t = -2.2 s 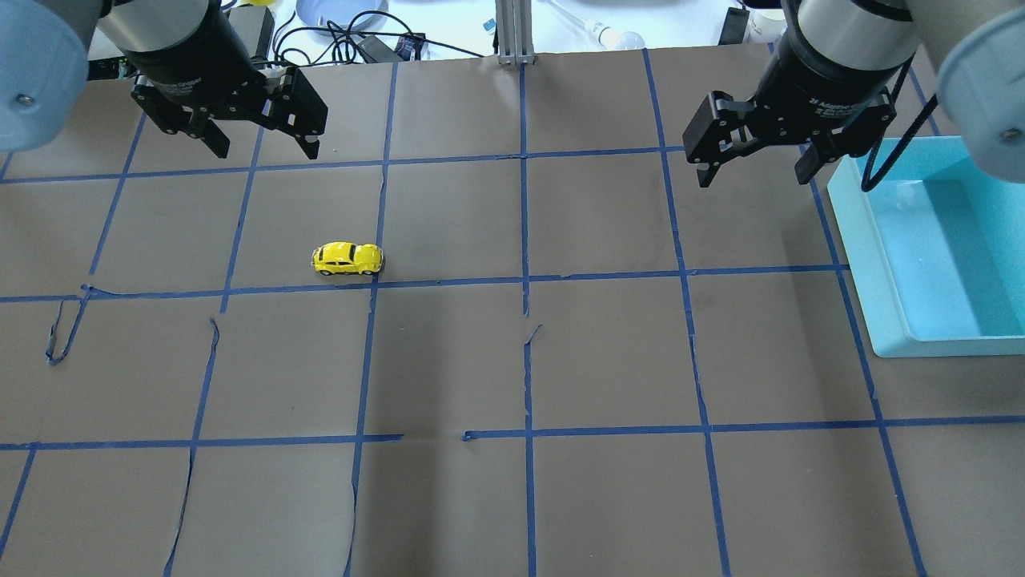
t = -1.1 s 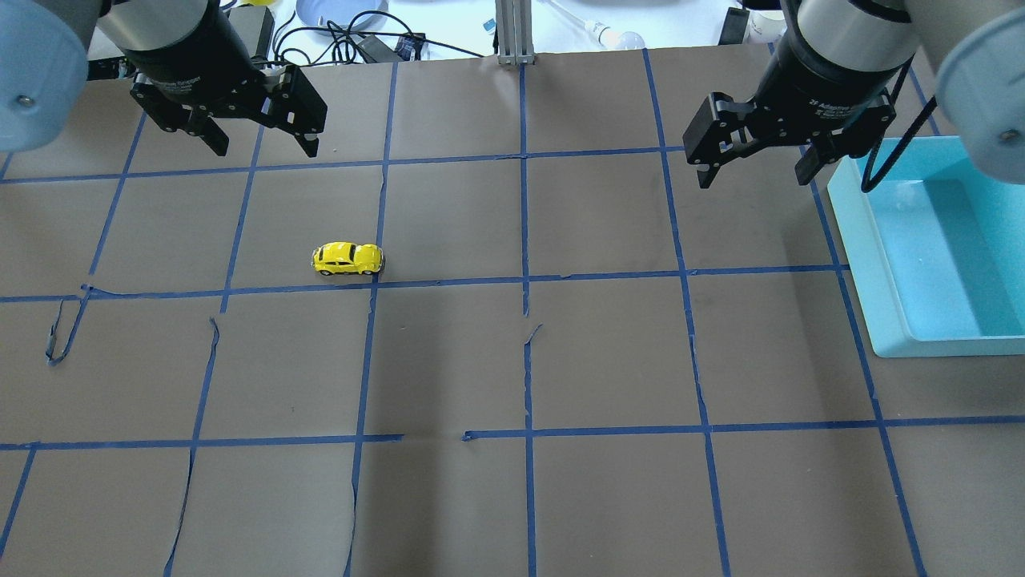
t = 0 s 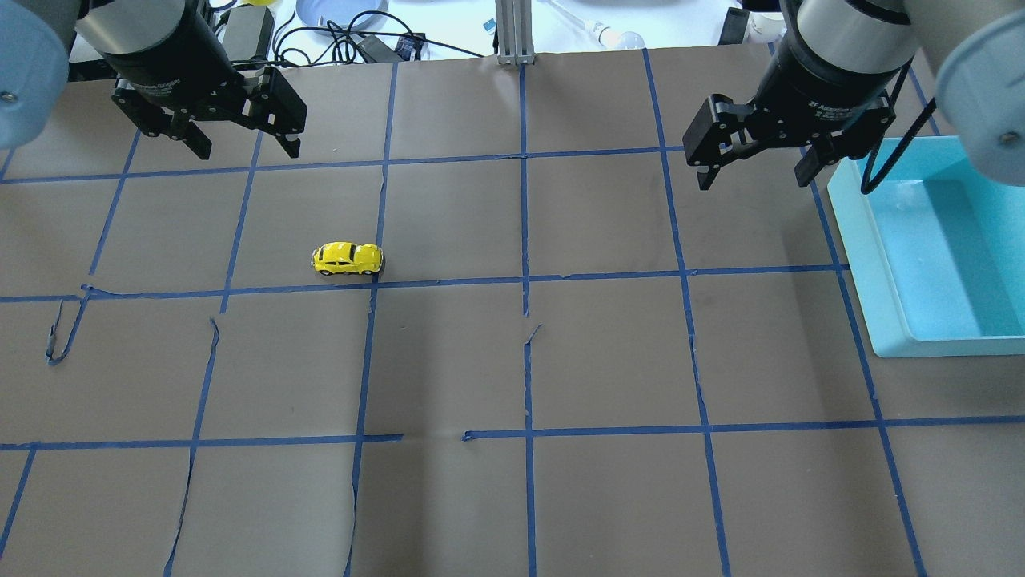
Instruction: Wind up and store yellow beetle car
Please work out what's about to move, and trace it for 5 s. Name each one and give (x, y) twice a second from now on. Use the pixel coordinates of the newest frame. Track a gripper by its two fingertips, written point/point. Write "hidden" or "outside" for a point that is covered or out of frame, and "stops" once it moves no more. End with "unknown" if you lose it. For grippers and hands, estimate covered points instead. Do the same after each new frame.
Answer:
robot's left gripper: (213, 154)/(294, 151) (218, 153)/(299, 151) (248, 162)/(326, 163) (279, 178)/(349, 186) (315, 210)/(371, 233) (336, 222)/(368, 262) (347, 218)/(357, 266) (349, 218)/(346, 266) (352, 220)/(345, 267) (345, 228)/(341, 275) (346, 233)/(345, 278)

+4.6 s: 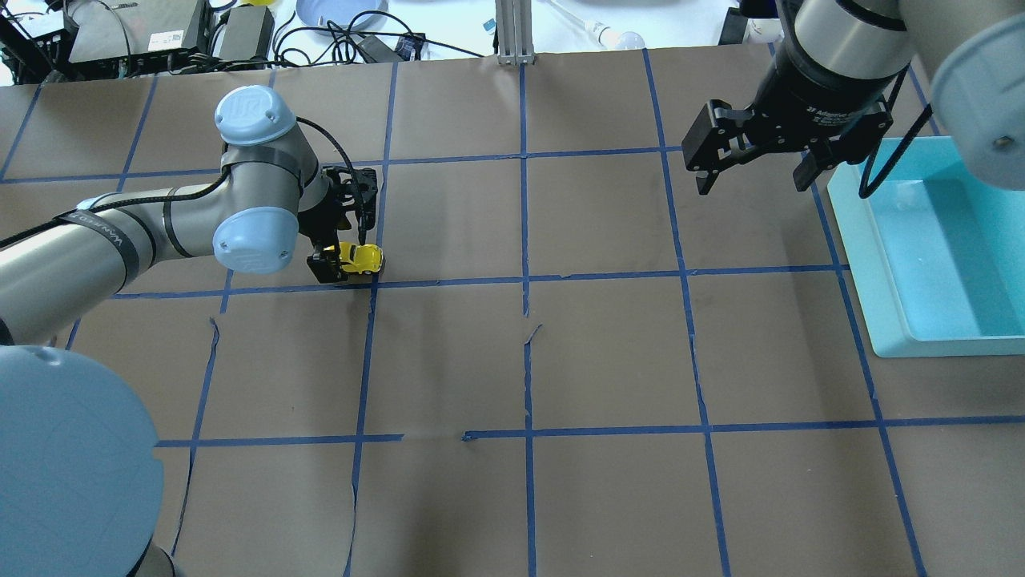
yellow beetle toy car: (348, 258) (348, 258) (348, 258) (340, 259) (310, 262) (275, 264) (250, 267) (274, 268) (362, 269) (630, 276) (806, 282)
robot's left gripper: (345, 230)/(342, 277) (347, 235)/(346, 278) (348, 244)/(347, 275) (342, 249)/(340, 271) (315, 251)/(312, 274) (279, 254)/(275, 276) (251, 257)/(246, 279) (247, 245)/(238, 286) (246, 237)/(239, 279) (263, 201)/(269, 242) (280, 168)/(312, 200)

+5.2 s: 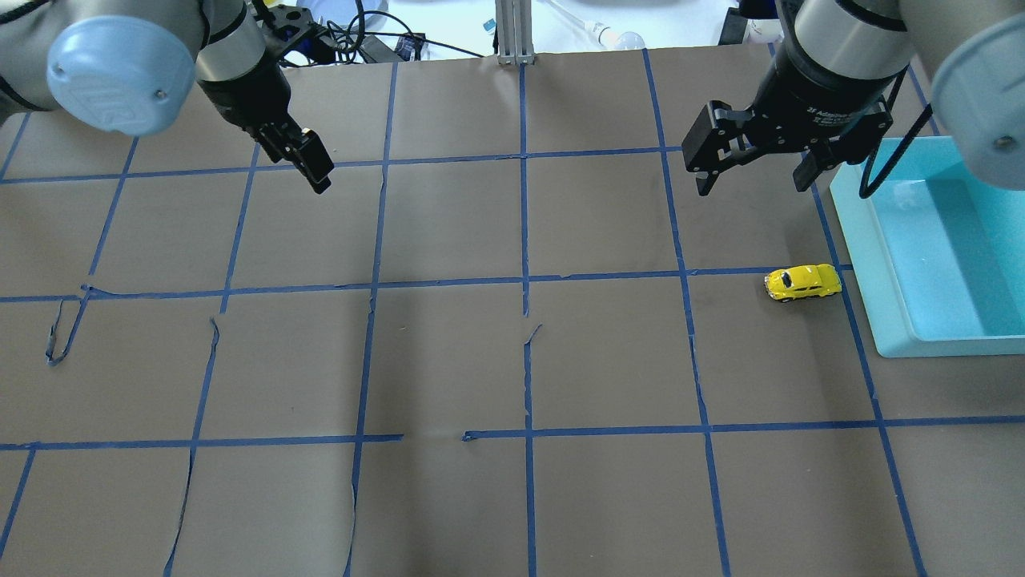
yellow beetle toy car: (802, 282) (802, 282) (802, 282) (802, 282) (802, 282) (802, 282) (802, 282) (802, 282) (802, 282) (804, 281) (835, 253)
robot's left gripper: (282, 160)/(323, 188) (269, 140)/(340, 152) (231, 132)/(315, 143) (226, 137)/(310, 149) stops
robot's right gripper: (705, 186)/(795, 183) (708, 189)/(797, 182) (708, 191)/(796, 182) (707, 191)/(795, 182) (707, 198)/(787, 176) (733, 216)/(776, 169) (797, 243)/(802, 189) (818, 282)/(802, 229) (809, 297)/(790, 248) (816, 302)/(799, 259) (815, 288)/(806, 264)

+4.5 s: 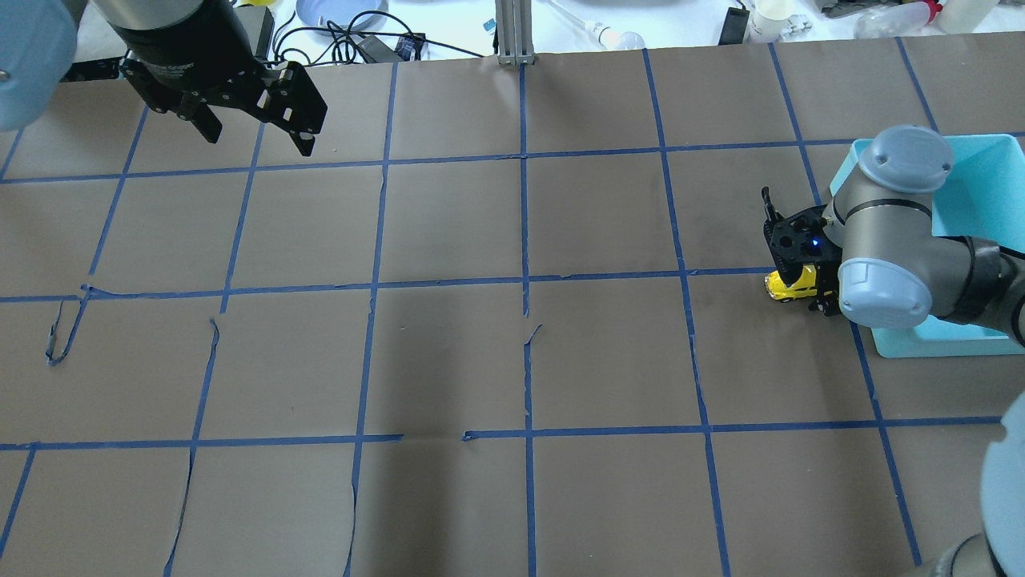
yellow beetle toy car: (802, 282) (834, 254) (866, 225) (897, 198) (912, 227) (926, 256) (940, 285) stops
robot's right gripper: (816, 302)/(799, 259) (815, 289)/(806, 264) (834, 247)/(824, 222) (908, 208)/(898, 181) (976, 247)/(966, 221) (968, 279)/(958, 255) (963, 287)/(951, 259) (996, 262)/(981, 205) (977, 213)/(984, 149) (860, 165)/(899, 104) (732, 165)/(808, 130)

